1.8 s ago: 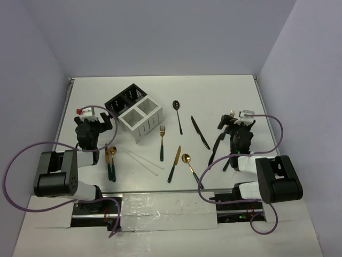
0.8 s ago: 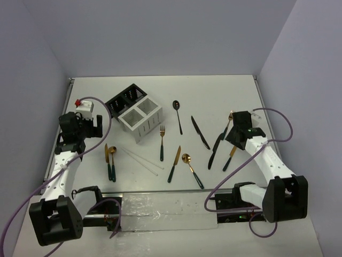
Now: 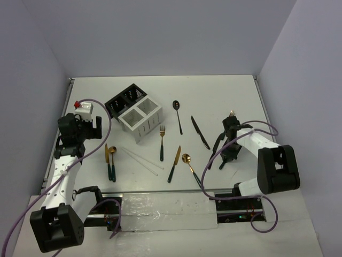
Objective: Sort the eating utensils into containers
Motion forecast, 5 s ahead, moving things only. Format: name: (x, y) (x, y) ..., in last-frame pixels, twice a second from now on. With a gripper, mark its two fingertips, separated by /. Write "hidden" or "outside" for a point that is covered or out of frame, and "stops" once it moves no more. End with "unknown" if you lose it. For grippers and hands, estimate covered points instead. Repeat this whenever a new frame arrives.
gold knife with dark green handle: (229, 155) (233, 150) (226, 99) (150, 70) (131, 76) (131, 89) (134, 91) stops
robot's left gripper: (83, 124)/(101, 126) (82, 124)/(100, 126) (81, 125)/(99, 126) (78, 128)/(96, 128) stops
robot's right gripper: (225, 160)/(226, 161) (231, 156)/(232, 157) (220, 107)/(220, 107) (148, 72)/(149, 71) (130, 81)/(131, 80) (129, 91)/(132, 89) (134, 92)/(140, 90) (209, 105)/(218, 107) (224, 126)/(231, 128) (228, 128)/(231, 129) (231, 128)/(231, 128)

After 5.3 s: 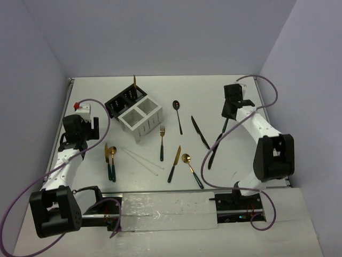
gold fork with dark green handle: (228, 116) (183, 103) (141, 99) (124, 98) (120, 99) (116, 98) (114, 96) (114, 97) (115, 100) (119, 100) (120, 101)
robot's left gripper: (78, 129)/(95, 130) (87, 98)/(103, 103) (113, 96)/(124, 103) (114, 92)/(125, 97) (115, 89)/(124, 93) (122, 93)/(122, 93) (116, 82)/(116, 82) (116, 91)/(116, 91) (115, 95)/(117, 95) (106, 93)/(115, 94) (99, 91)/(109, 92)
robot's right gripper: (229, 116)/(229, 116) (182, 96)/(182, 96) (135, 100)/(135, 100) (125, 100)/(125, 100) (120, 102)/(120, 102) (118, 102)/(119, 102) (139, 110)/(149, 105) (157, 117)/(166, 115) (161, 128)/(170, 127) (161, 139)/(169, 138) (160, 147)/(167, 146)

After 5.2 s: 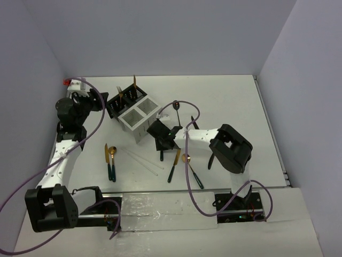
gold fork with dark green handle: (162, 143) (161, 143) (165, 131) (165, 111) (138, 106) (128, 103) (121, 101) (114, 99) (107, 98) (110, 99) (113, 100)
robot's left gripper: (97, 92)/(108, 92) (98, 92)/(109, 93) (102, 94)/(111, 96) (113, 99)/(122, 103) (126, 103)/(133, 109) (128, 101)/(134, 105) (131, 102)/(131, 102) (120, 94)/(120, 94) (112, 89)/(112, 89) (116, 86)/(116, 86) (118, 94)/(119, 95)
robot's right gripper: (160, 147)/(166, 146) (160, 152)/(165, 151) (168, 150)/(168, 150) (165, 123)/(165, 123) (140, 117)/(141, 116) (131, 116)/(132, 115) (128, 116)/(129, 116) (128, 120)/(140, 115) (146, 128)/(157, 123) (157, 138)/(168, 135) (169, 148)/(181, 147)

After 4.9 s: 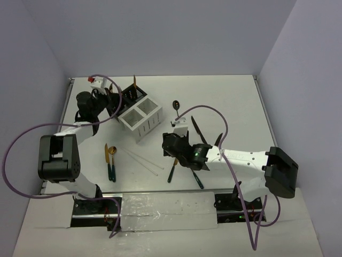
gold fork with dark green handle: (111, 100) (117, 101) (120, 100) stops
gold spoon with dark green handle: (192, 171) (192, 171) (192, 171) (192, 171) (193, 171) (187, 156) (173, 120) (148, 89) (148, 97) (146, 105) (147, 104)
robot's left gripper: (118, 93)/(118, 93) (117, 97)/(120, 98) (108, 93)/(117, 96) (94, 104)/(112, 110) (86, 121)/(105, 125) (85, 123)/(104, 127) (84, 124)/(103, 127) (82, 125)/(101, 128) stops
robot's right gripper: (165, 145)/(177, 143) (175, 155)/(187, 154) (186, 168)/(198, 167) (190, 178)/(202, 176) (194, 177)/(197, 176) (194, 174)/(195, 174) (179, 139)/(180, 139) (144, 89)/(145, 88) (147, 101)/(148, 101) (142, 107)/(149, 105) (158, 93)/(167, 93)

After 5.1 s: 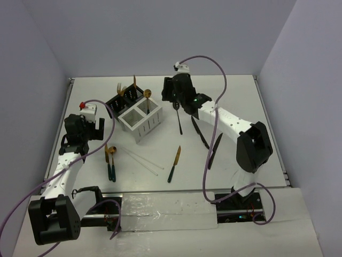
black spoon: (178, 117) (178, 117) (178, 117) (179, 117) (176, 101) (162, 83) (154, 81) (151, 82) (149, 86) (149, 90) (148, 95)
robot's right gripper: (162, 93)/(172, 93) (171, 114)/(181, 113) (175, 117)/(183, 116) (180, 116)/(180, 116) (179, 95)/(179, 95) (159, 79)/(159, 79) (152, 80)/(152, 80) (149, 78)/(149, 78) (148, 83)/(148, 83) (149, 88)/(149, 88) (149, 95)/(149, 95)

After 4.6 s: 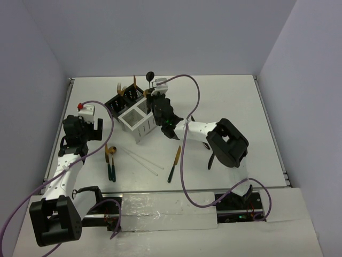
black spoon: (150, 91) (148, 96) (150, 100) stops
gold spoon with dark green handle: (113, 164) (113, 164) (113, 164) (113, 164) (113, 164) (113, 164) (113, 164) (113, 164) (113, 164) (111, 162) (108, 158)
gold knife with dark green handle: (108, 162) (108, 162) (108, 162) (108, 162) (108, 162) (108, 162) (108, 162) (108, 162) (108, 162) (104, 162) (100, 162)
robot's left gripper: (80, 126)/(99, 129) (79, 126)/(98, 128) (79, 126)/(98, 128) (80, 126)/(99, 128) (80, 126)/(99, 128) (80, 126)/(99, 128) (93, 133)/(107, 140) (106, 152)/(116, 159) (111, 156)/(116, 160) (112, 156)/(115, 157) (111, 152)/(111, 152)
robot's right gripper: (150, 89)/(150, 89) (148, 96)/(148, 96) (145, 101)/(151, 100) (157, 103)/(172, 100) (184, 133)/(196, 132) (185, 134)/(193, 134) (180, 140)/(189, 139) (182, 141)/(191, 140) (183, 140)/(192, 139) (184, 140)/(193, 139) (185, 138)/(194, 137)

